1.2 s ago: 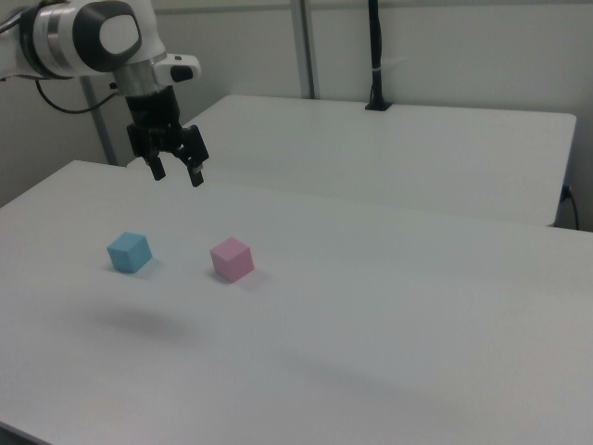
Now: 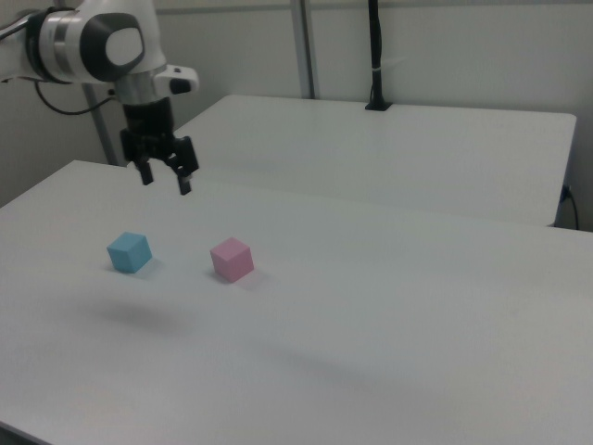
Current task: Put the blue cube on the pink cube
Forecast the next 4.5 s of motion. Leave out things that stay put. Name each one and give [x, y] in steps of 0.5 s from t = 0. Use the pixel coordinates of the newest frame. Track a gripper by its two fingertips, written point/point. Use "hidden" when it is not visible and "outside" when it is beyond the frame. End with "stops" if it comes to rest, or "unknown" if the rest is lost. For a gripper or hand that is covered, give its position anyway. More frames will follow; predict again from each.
blue cube: [130, 253] [130, 253] [130, 253] [130, 253] [140, 244] [151, 234] [190, 225] [224, 225] [222, 232] [227, 241]
gripper: [188, 193]/[154, 184] [136, 217]/[106, 209] [146, 251]/[119, 243] [143, 239]/[116, 230] [132, 251]/[105, 244] [141, 245]/[125, 241] [200, 215]/[181, 212] [227, 225]/[207, 222] [228, 232]/[208, 229] [237, 232]/[202, 227]

